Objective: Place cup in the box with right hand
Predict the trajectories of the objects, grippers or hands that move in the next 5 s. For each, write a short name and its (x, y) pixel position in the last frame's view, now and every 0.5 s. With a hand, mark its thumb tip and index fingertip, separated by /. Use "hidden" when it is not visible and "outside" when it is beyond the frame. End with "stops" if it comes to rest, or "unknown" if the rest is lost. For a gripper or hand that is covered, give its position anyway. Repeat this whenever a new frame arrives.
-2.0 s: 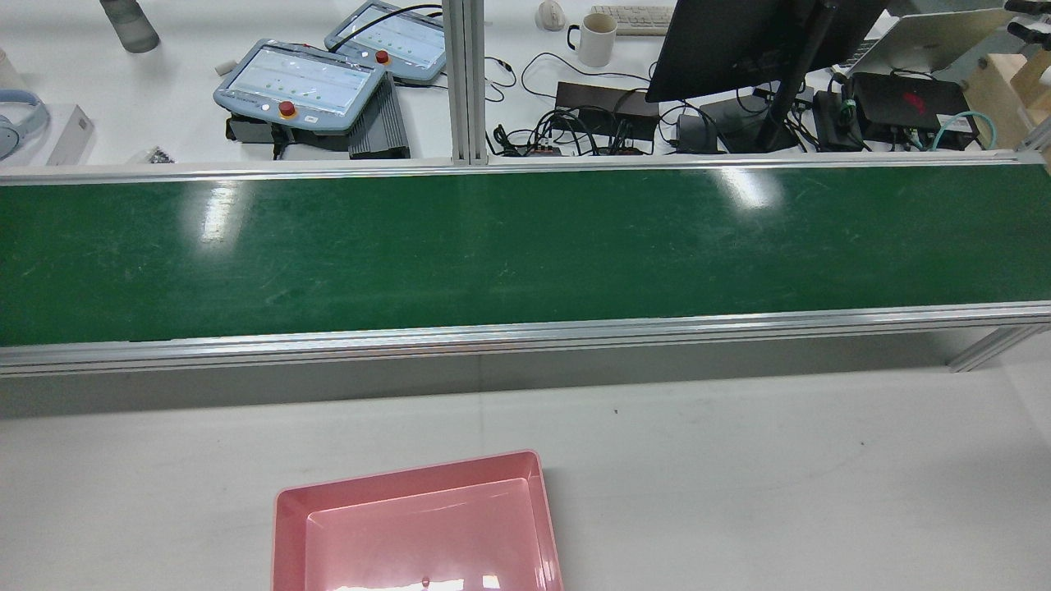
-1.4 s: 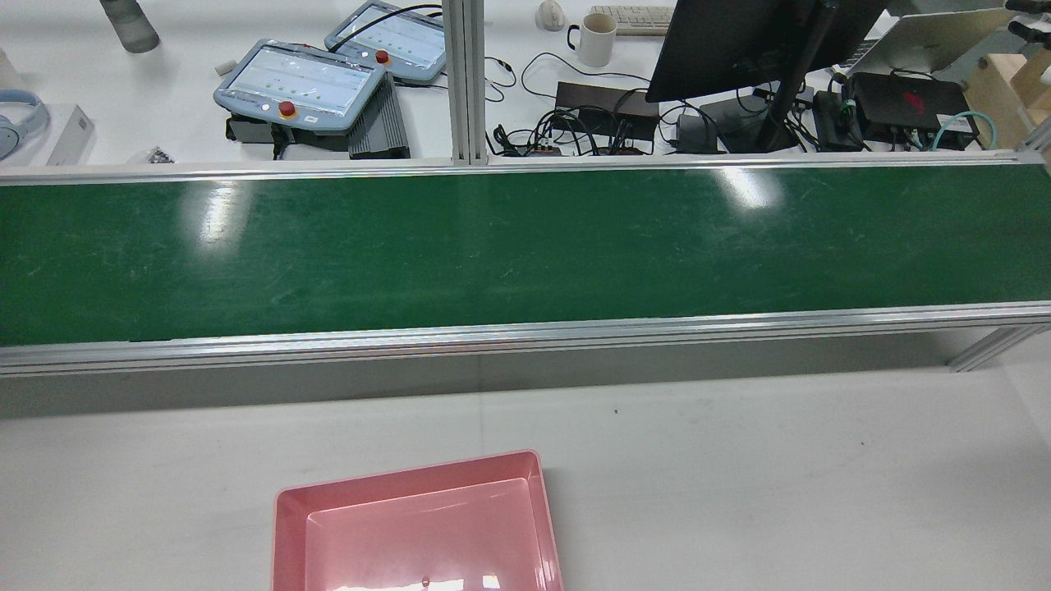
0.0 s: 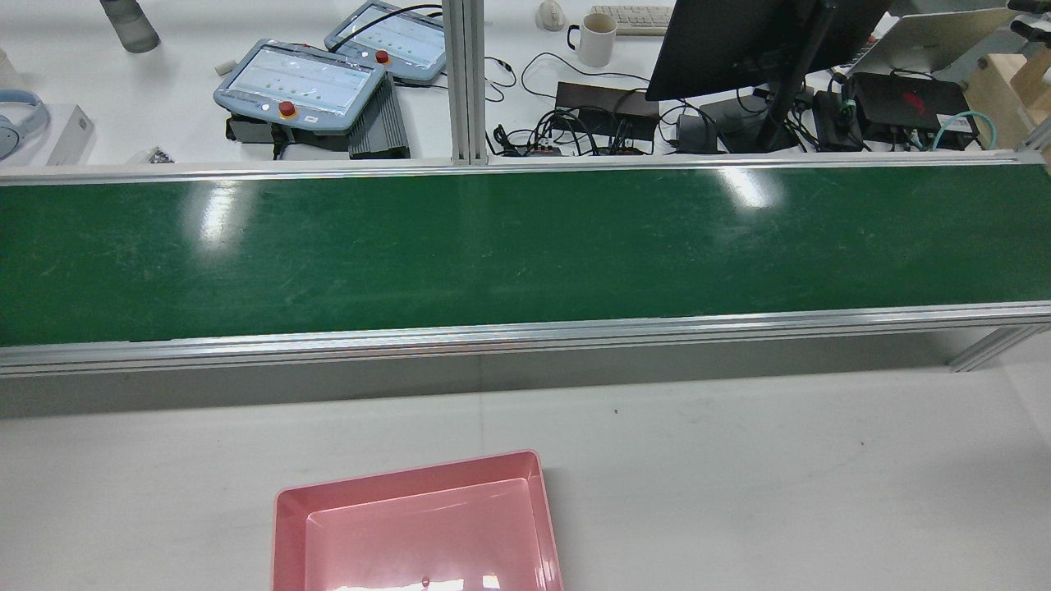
white computer mouse: (550, 15) (550, 15) (550, 15) (550, 15) (556, 14) (575, 11) (583, 9) stops
human hand on the left: outside outside outside outside (632, 8)/(608, 13) (612, 8)/(589, 12) (600, 9)/(579, 11) stops

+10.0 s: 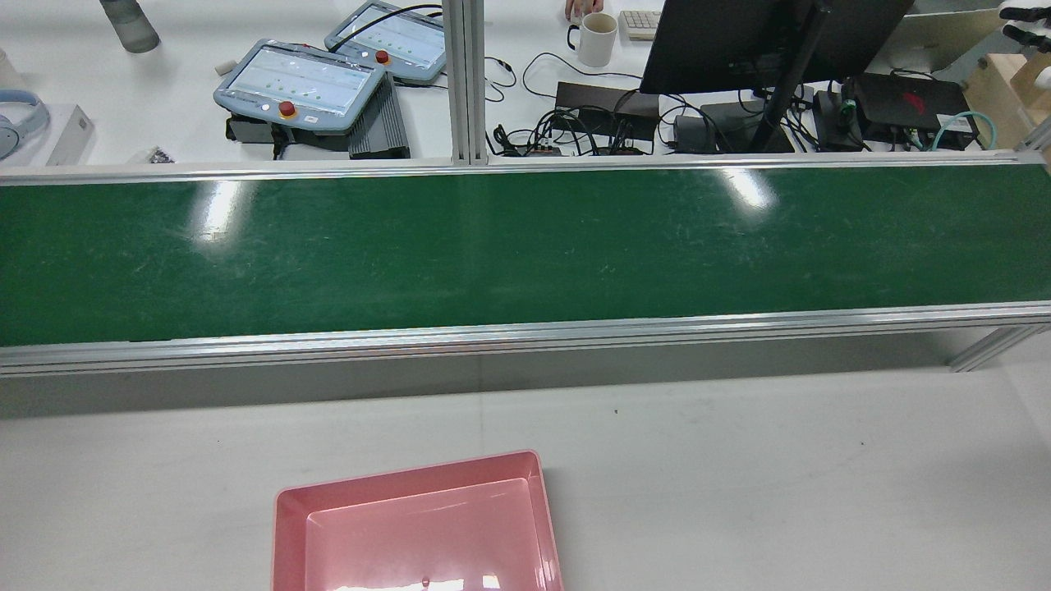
right robot hand: (1036, 80)/(1000, 13) (1036, 80)/(1000, 13) (1036, 81)/(1000, 14) (1035, 82)/(999, 15) (1034, 82)/(997, 15) (1030, 85)/(994, 20) (1023, 93)/(986, 32) (1009, 103)/(972, 47) (995, 113)/(958, 61) stops

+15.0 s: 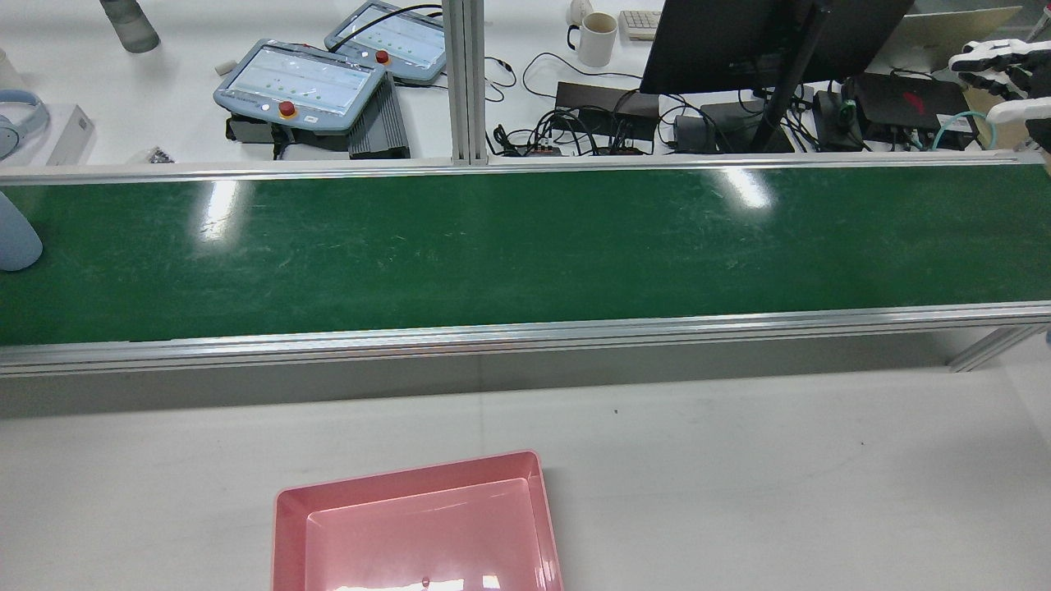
light blue cup: (8, 231) (10, 229) (11, 227) (14, 226) (17, 225) (20, 225) (22, 223) (26, 223) (29, 223) stops

